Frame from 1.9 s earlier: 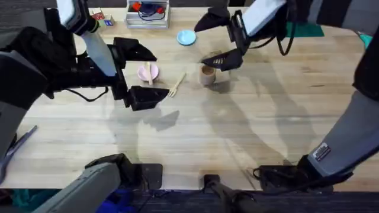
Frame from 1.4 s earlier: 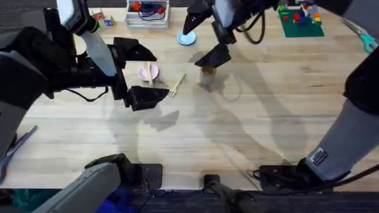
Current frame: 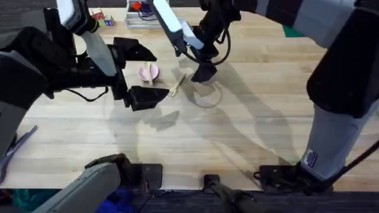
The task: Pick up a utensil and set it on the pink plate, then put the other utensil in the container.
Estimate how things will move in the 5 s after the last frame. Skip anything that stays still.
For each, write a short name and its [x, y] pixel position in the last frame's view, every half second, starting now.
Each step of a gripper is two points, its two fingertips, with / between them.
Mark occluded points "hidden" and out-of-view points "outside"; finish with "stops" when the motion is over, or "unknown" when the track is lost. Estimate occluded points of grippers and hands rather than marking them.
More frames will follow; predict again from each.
wooden fork: [177, 85] [177, 85] [177, 85] [177, 85] [177, 85] [177, 85] [177, 85] [177, 85] [177, 83] [176, 75] [175, 67]
robot's right gripper: [190, 79]/[177, 57] [188, 81]/[176, 61] [186, 83]/[174, 62] [182, 87]/[168, 66] [183, 91]/[170, 72] [183, 92]/[170, 73] [187, 94]/[174, 75] [186, 93]/[175, 77] [180, 84]/[180, 83] [181, 83]/[181, 83] [181, 70]/[181, 70]

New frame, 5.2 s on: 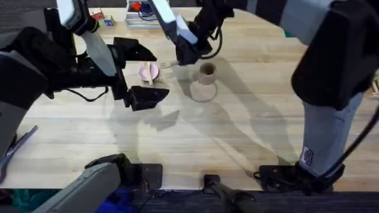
wooden fork: [174, 64] [182, 54] [191, 45] [199, 42] [205, 48] [205, 53] [202, 62] [200, 62] [201, 61] [202, 63] [203, 70]
robot's right gripper: [178, 63]/[178, 63] [187, 46]/[187, 46] [197, 43]/[197, 43] [206, 48]/[206, 48] [211, 50]/[211, 50] [210, 56]/[210, 56] [206, 64]/[206, 63] [204, 65]/[204, 65] [205, 64]/[205, 63] [206, 65]/[206, 63] [207, 70]/[205, 58]

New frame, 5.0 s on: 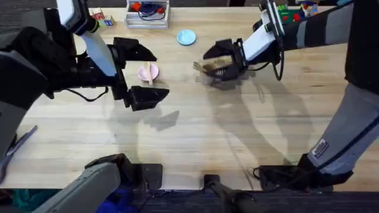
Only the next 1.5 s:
robot's right gripper: [207, 70]/[205, 58] [209, 77]/[204, 52] [211, 74]/[206, 48] [225, 75]/[222, 48]

